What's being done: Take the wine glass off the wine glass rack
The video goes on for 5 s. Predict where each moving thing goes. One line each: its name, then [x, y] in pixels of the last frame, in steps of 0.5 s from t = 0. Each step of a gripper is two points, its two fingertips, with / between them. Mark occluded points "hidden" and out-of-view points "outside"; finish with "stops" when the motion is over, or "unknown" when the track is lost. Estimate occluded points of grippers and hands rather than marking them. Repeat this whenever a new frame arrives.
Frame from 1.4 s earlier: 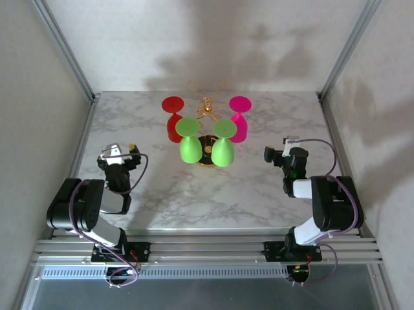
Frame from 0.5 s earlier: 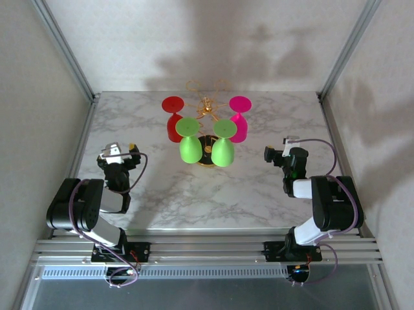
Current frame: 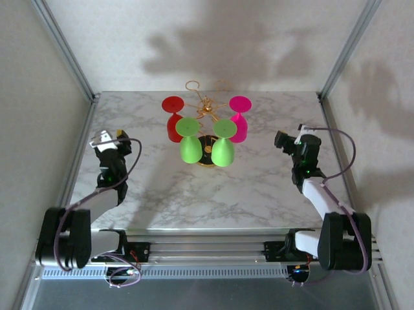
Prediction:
green plastic wine glass: [223, 143] [223, 143] [223, 143] [223, 143] [223, 143] [223, 143] [223, 142] [223, 140] [222, 137] [219, 134] [218, 133]
robot's left gripper: [104, 138]/[118, 131] [115, 135]/[128, 128] [131, 137]/[145, 132] [140, 136]/[155, 133] [141, 136]/[155, 133] [141, 135]/[155, 133] [140, 135]/[155, 133] [138, 135]/[153, 132] [138, 134]/[152, 131] stops
robot's right gripper: [282, 133]/[303, 138] [269, 131]/[284, 137] [256, 137]/[263, 142] [240, 133]/[243, 136] [233, 129]/[236, 131] [233, 127]/[235, 129] [232, 128]/[234, 130] [233, 129]/[233, 129] [232, 128]/[232, 128] [231, 123]/[231, 123] [230, 121]/[230, 121]

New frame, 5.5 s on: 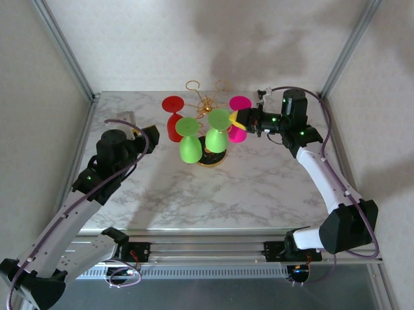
green plastic wine glass: [217, 132] [219, 131] [219, 130] [218, 129] [216, 129] [215, 129] [215, 129] [215, 133] [216, 136] [215, 141] [215, 152]
robot's right gripper: [230, 119]/[230, 119] [234, 116]/[234, 116] [234, 114]/[234, 114] [230, 114]/[230, 114] [229, 115]/[229, 115] [227, 115]/[227, 115] [226, 115]/[226, 115] [224, 119]/[224, 119] [223, 122]/[223, 122] [222, 129]/[222, 129] [224, 142]/[224, 142]

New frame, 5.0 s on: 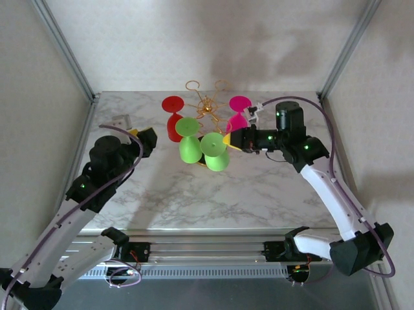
green plastic wine glass: [215, 152] [213, 173] [215, 183] [207, 194] [194, 201] [186, 195] [177, 190] [171, 184] [168, 181] stops
robot's left gripper: [137, 130]/[151, 128] [139, 145]/[151, 143] [142, 162]/[152, 159] [145, 181]/[154, 178] [145, 191]/[155, 187] [143, 197]/[153, 191] [144, 200]/[154, 194] [145, 204]/[155, 198] [148, 207]/[158, 200] [150, 208]/[158, 201] [153, 207]/[159, 201]
robot's right gripper: [224, 141]/[224, 141] [221, 163]/[221, 163] [220, 176]/[220, 176] [209, 193]/[209, 193] [192, 207]/[192, 207] [181, 210]/[181, 210] [171, 213]/[171, 213] [166, 207]/[166, 207] [163, 204]/[163, 204] [161, 206]/[161, 206] [161, 207]/[161, 207]

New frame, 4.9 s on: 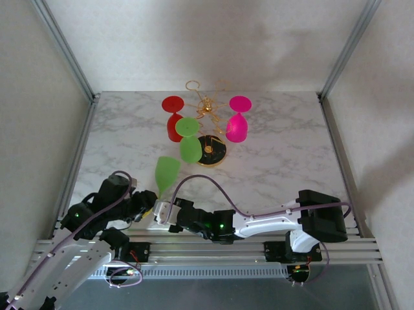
green plastic wine glass: [166, 180] [167, 180] [174, 179] [178, 180] [182, 177] [184, 176] [184, 176] [184, 177] [184, 178] [186, 180] [197, 181]
robot's left gripper: [152, 207]/[159, 200] [154, 206]/[159, 200] [158, 201]/[159, 199] [160, 201]/[160, 201] [164, 197]/[164, 197] [167, 195]/[167, 195] [167, 192]/[167, 191] [167, 192]/[167, 192] [167, 192]/[167, 192] [166, 193]/[169, 191] [161, 189]/[166, 185]
robot's right gripper: [161, 207]/[161, 207] [161, 207]/[161, 207] [161, 207]/[161, 207] [161, 212]/[162, 209] [170, 211]/[174, 201] [188, 191]/[197, 179] [188, 179]/[200, 170] [181, 182]/[189, 176] [184, 180]/[184, 180] [185, 180]/[185, 180] [194, 181]/[194, 181]

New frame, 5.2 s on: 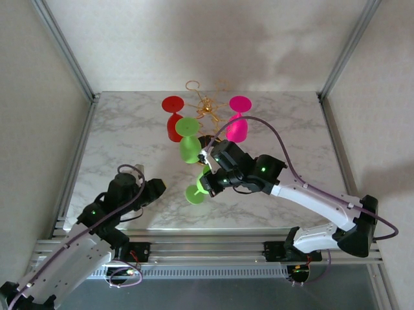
green plastic wine glass: [204, 181] [224, 183] [227, 181] [224, 182] stops
robot's left gripper: [159, 187]/[164, 184] [156, 186]/[162, 184] [157, 186]/[163, 183] [158, 184]/[164, 181] [158, 184]/[164, 181] [158, 184]/[164, 181] [158, 177]/[165, 174] [160, 155]/[167, 152] [160, 148]/[168, 145] [159, 142]/[167, 139] [159, 141]/[166, 138]
robot's right gripper: [202, 182]/[202, 182] [219, 185]/[219, 185] [219, 183]/[219, 183] [216, 183]/[216, 183] [213, 184]/[216, 182] [208, 182]/[217, 177] [207, 173]/[218, 167] [197, 152]/[211, 151] [192, 137]/[203, 139] [196, 127]/[204, 130] [194, 127]/[201, 130]

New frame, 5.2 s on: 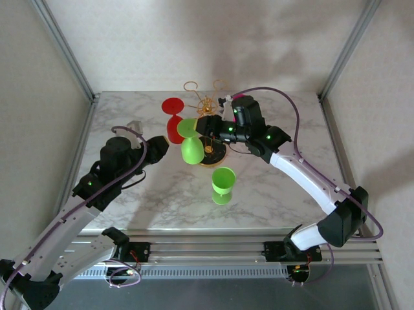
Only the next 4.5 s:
green plastic wine glass: [191, 142] [191, 141] [191, 139] [191, 137] [192, 136] [192, 134] [192, 131] [195, 127] [194, 126] [191, 125]
robot's right gripper: [195, 127]/[200, 130] [194, 127]/[199, 129] [196, 128]/[198, 129] [197, 129]/[197, 129] [196, 128]/[196, 128] [196, 127]/[196, 127] [197, 121]/[197, 121] [201, 117]/[201, 117] [201, 114]/[201, 114] [197, 114]/[197, 114]

